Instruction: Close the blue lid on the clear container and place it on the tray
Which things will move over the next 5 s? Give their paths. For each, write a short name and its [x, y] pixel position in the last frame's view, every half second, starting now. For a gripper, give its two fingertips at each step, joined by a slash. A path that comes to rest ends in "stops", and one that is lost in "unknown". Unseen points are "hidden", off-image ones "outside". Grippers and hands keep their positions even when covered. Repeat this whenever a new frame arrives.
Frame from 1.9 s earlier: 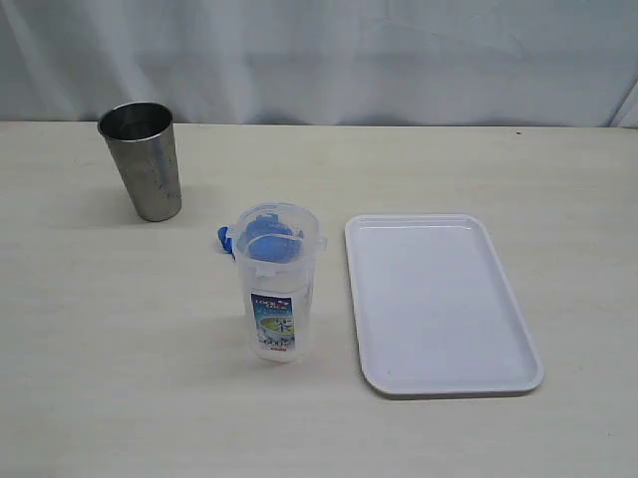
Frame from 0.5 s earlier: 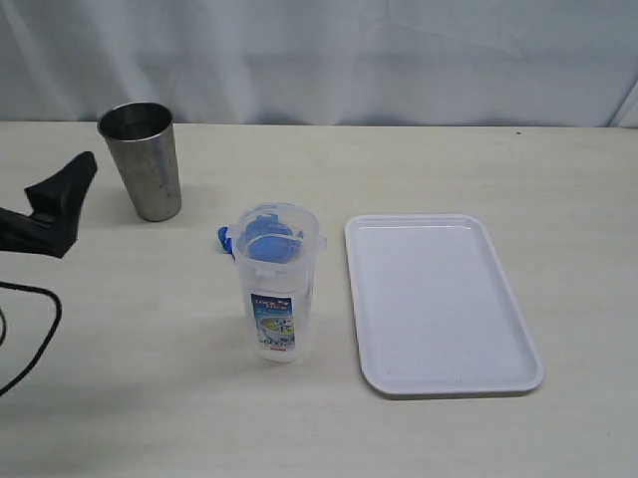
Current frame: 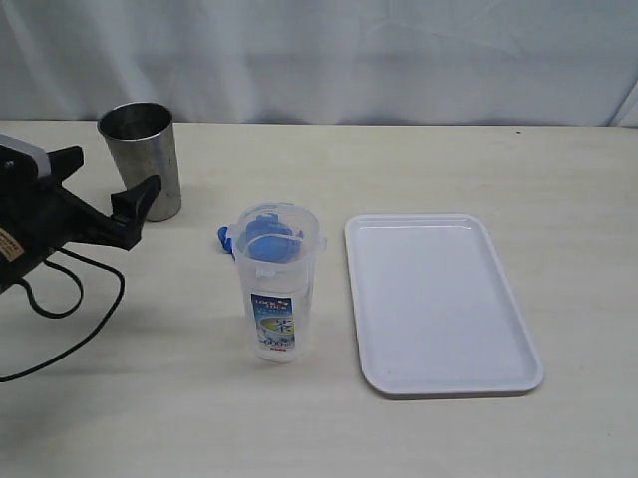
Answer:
steel cup: [144, 160] [144, 160] [147, 157] [149, 156] [149, 156] [149, 155] [162, 160] [176, 158] [189, 145] [203, 133] [210, 140]
robot's left gripper: [85, 153]/[157, 182] [108, 149]/[174, 176] [118, 139]/[181, 164] [122, 122]/[185, 149] [128, 134]/[188, 160] [129, 121]/[181, 139] [144, 123]/[193, 145] [165, 113]/[210, 140] [197, 84]/[235, 125] [210, 92]/[242, 139] [218, 95]/[245, 149]

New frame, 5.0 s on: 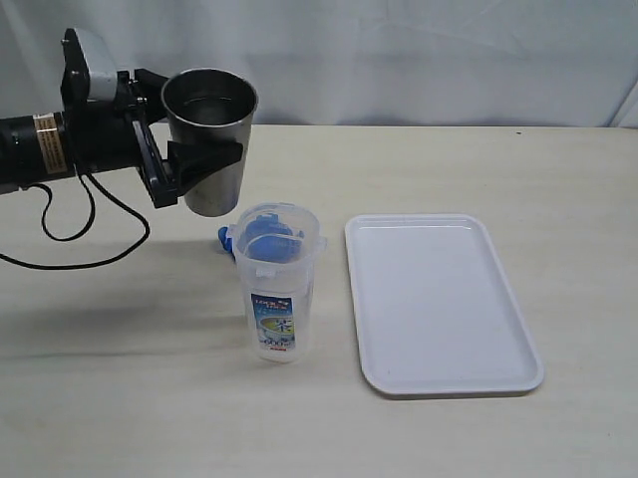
steel cup: [210, 140] [213, 148] [224, 153] [226, 153] [225, 150] [227, 155] [228, 156] [229, 152] [235, 151] stops
robot's left gripper: [218, 95]/[245, 149] [223, 103]/[245, 164] [236, 109]/[259, 166] [235, 108]/[259, 165] [235, 101]/[257, 162] [241, 113]/[256, 183] [242, 114]/[255, 189] [243, 112]/[253, 190] [253, 115]/[260, 197] stops

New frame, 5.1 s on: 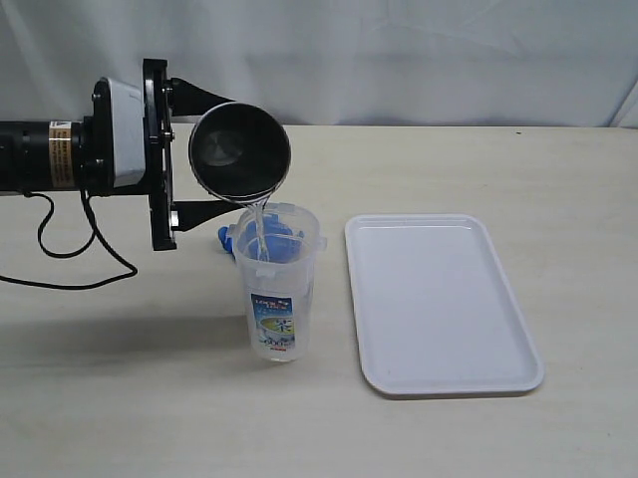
steel cup: [239, 152] [239, 154] [239, 150] [228, 132] [195, 96] [199, 109] [192, 130] [169, 126] stops
robot's left gripper: [256, 114]/[258, 197] [256, 113]/[257, 197] [255, 113]/[258, 197] [241, 85]/[262, 159] [176, 59]/[225, 91] [195, 77]/[239, 101] [170, 95]/[216, 112] [153, 94]/[200, 110] [152, 97]/[200, 112] [150, 110]/[205, 130] [127, 146]/[182, 163]

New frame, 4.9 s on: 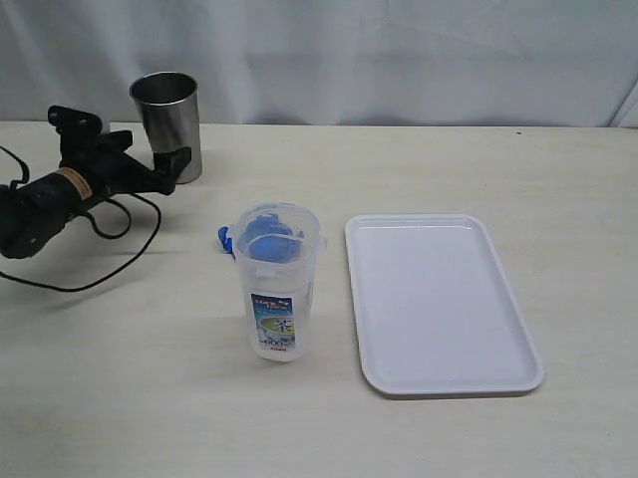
blue lid: [264, 240] [264, 240] [264, 240] [264, 240] [264, 240] [264, 240] [264, 240] [263, 244] [254, 241] [218, 157] [240, 96]
robot's left gripper: [132, 134]/[187, 152] [116, 172]/[174, 190] [24, 139]/[104, 151] outside/[83, 202] [126, 197]/[165, 199] [165, 231]/[200, 228] [207, 232]/[240, 230] [225, 236]/[233, 236] [225, 236]/[226, 236] [197, 127]/[199, 127] [243, 54]/[244, 56]

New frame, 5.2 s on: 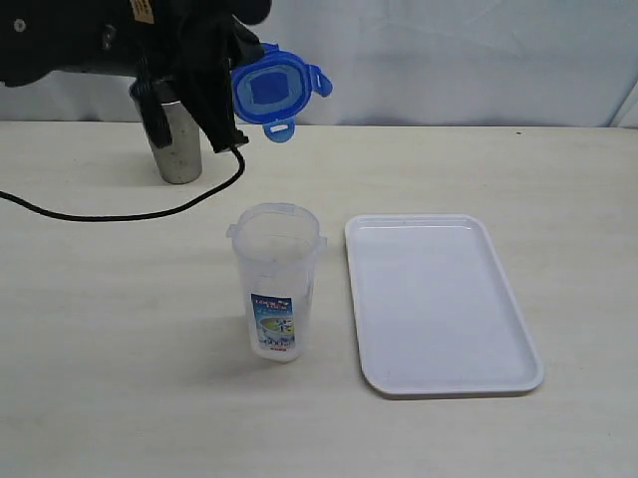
blue lid: [272, 90] [279, 129] [284, 149] [285, 155] [290, 163] [293, 151] [270, 130] [262, 134] [281, 151] [274, 158] [271, 154]
robot's left gripper: [259, 53]/[260, 55] [276, 101]/[276, 103] [273, 82]/[273, 84] [294, 113]/[294, 115] [277, 142]/[277, 144] [283, 125]/[284, 127] [266, 90]/[267, 92] [219, 101]/[219, 103] [266, 129]/[266, 131] [252, 136]/[252, 138] [251, 130]/[252, 132]

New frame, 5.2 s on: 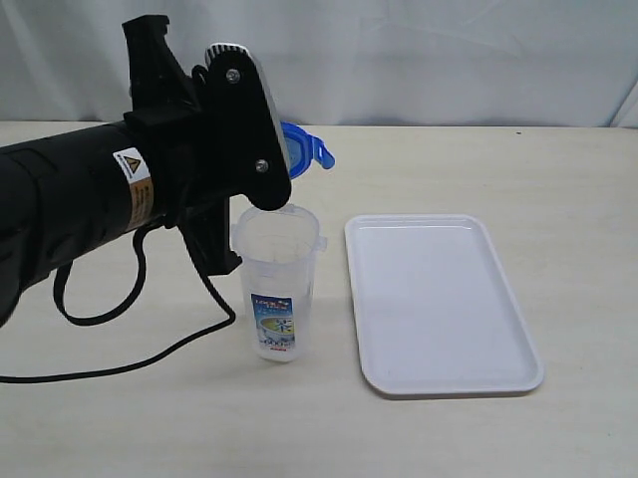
blue lid: [270, 152] [270, 167] [279, 148] [262, 142] [275, 154] [276, 167] [277, 179] [279, 186] [279, 187] [275, 183] [269, 179]
robot's left gripper: [252, 131]/[253, 133] [257, 147]/[257, 149] [258, 128]/[259, 130] [252, 134]/[253, 136] [257, 140]/[257, 142] [267, 150]/[267, 152] [264, 177]/[265, 179] [261, 179]/[262, 181] [262, 181]/[262, 182] [261, 173]/[261, 175] [252, 167]/[253, 169]

